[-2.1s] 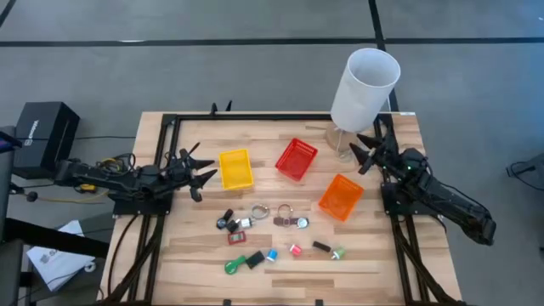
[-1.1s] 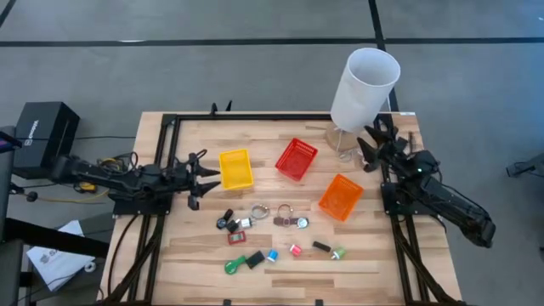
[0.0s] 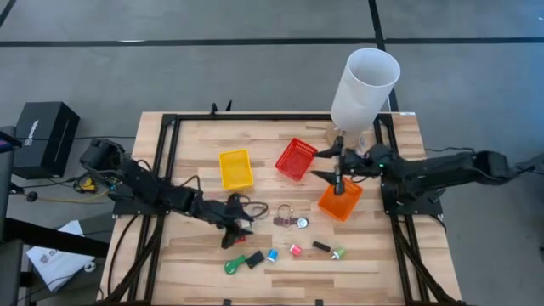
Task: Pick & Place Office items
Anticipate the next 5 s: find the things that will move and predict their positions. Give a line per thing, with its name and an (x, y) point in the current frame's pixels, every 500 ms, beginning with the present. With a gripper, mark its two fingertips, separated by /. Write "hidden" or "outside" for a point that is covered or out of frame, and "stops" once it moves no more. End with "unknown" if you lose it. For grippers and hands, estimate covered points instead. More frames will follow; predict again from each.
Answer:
silver pushpin clip: (247, 223) (247, 223) (247, 223) (247, 221) (246, 201) (235, 166) (233, 162) hidden hidden (236, 165) (236, 165)
robot's left gripper: (253, 222)/(252, 234) (247, 216)/(247, 228) (246, 216)/(247, 227) (245, 215)/(246, 222) (243, 193)/(245, 201) (231, 163)/(233, 169) (231, 161)/(233, 167) (238, 161)/(239, 167) (235, 160)/(238, 169) (235, 148)/(238, 158) (234, 147)/(237, 156)
robot's right gripper: (309, 171)/(309, 156) (279, 175)/(279, 160) (266, 176)/(266, 161) (270, 162)/(270, 148) (272, 153)/(274, 139) (272, 152)/(273, 138) (269, 153)/(270, 138) (268, 152)/(269, 137) (268, 152)/(269, 138) (267, 172)/(266, 157) (268, 206)/(265, 191)

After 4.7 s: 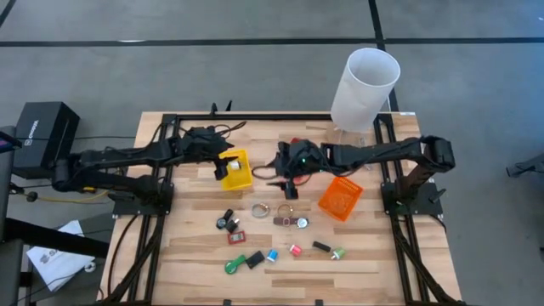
robot's right gripper: (267, 186)/(265, 171) (268, 216)/(265, 201) (263, 226)/(259, 212) (262, 223)/(258, 210) (263, 220)/(261, 212) (266, 209)/(265, 208) (278, 185)/(278, 185) (293, 163)/(293, 163) (297, 154)/(297, 154) (296, 151)/(296, 151) (295, 157)/(295, 157)

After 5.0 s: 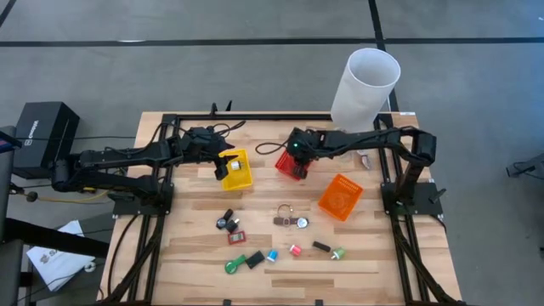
robot's right gripper: (295, 157)/(295, 157) (295, 160)/(296, 159) (291, 163)/(291, 162) (291, 162)/(293, 157) (291, 168)/(293, 159) (298, 177)/(299, 168) (309, 203)/(310, 193) (317, 234)/(317, 224) (321, 247)/(321, 237) (324, 255)/(325, 244) (327, 243)/(329, 234)

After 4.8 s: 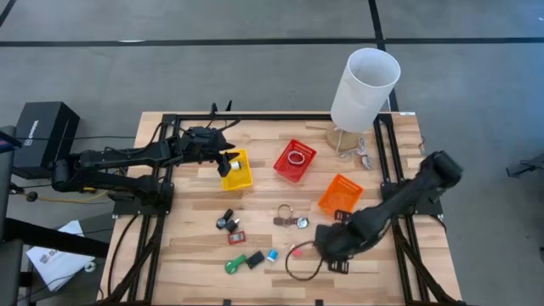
robot's right gripper: (331, 250)/(333, 240) (323, 245)/(325, 236) (319, 249)/(321, 240) (322, 251)/(324, 242) (323, 247)/(323, 245) (324, 246)/(324, 244) (330, 234)/(331, 231) (342, 208)/(342, 205) (341, 188)/(342, 186) stops

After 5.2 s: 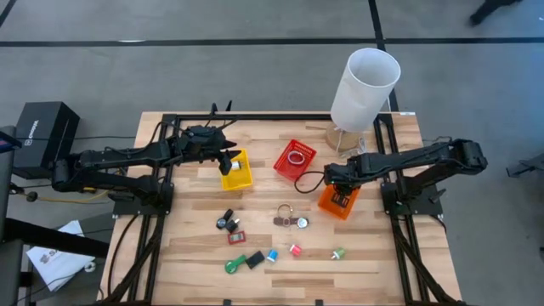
robot's left gripper: (237, 145)/(241, 151) (237, 145)/(241, 151) (237, 145)/(241, 151) (237, 145)/(241, 151) (237, 145)/(241, 151) (240, 152)/(243, 159) (244, 181)/(246, 189) (244, 193)/(244, 201) (243, 189)/(245, 197) (244, 191)/(246, 199) (242, 205)/(245, 213)
robot's right gripper: (341, 186)/(342, 184) (341, 189)/(342, 187) (338, 190)/(339, 188) (339, 189)/(340, 186) (337, 190)/(341, 183) (314, 184)/(315, 175) (303, 193)/(301, 184) (294, 172)/(293, 163) stops

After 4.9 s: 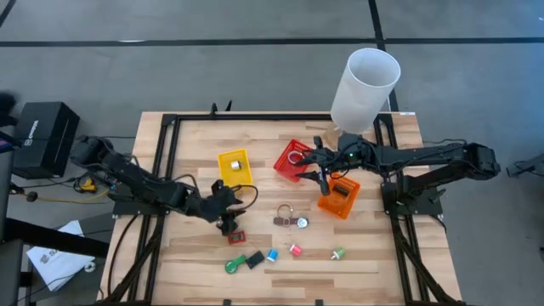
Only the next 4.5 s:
black pushpin clip: (233, 225) (233, 225) (233, 225) (233, 225) (233, 225) hidden hidden (236, 227) (237, 211) (238, 185)
robot's left gripper: (243, 203)/(245, 211) (232, 207)/(235, 213) (230, 203)/(233, 208) (233, 206)/(235, 211) (232, 220)/(236, 229) (232, 220)/(235, 230) (232, 220)/(235, 234) (232, 222)/(234, 232) (237, 217)/(239, 224) (243, 179)/(245, 186)

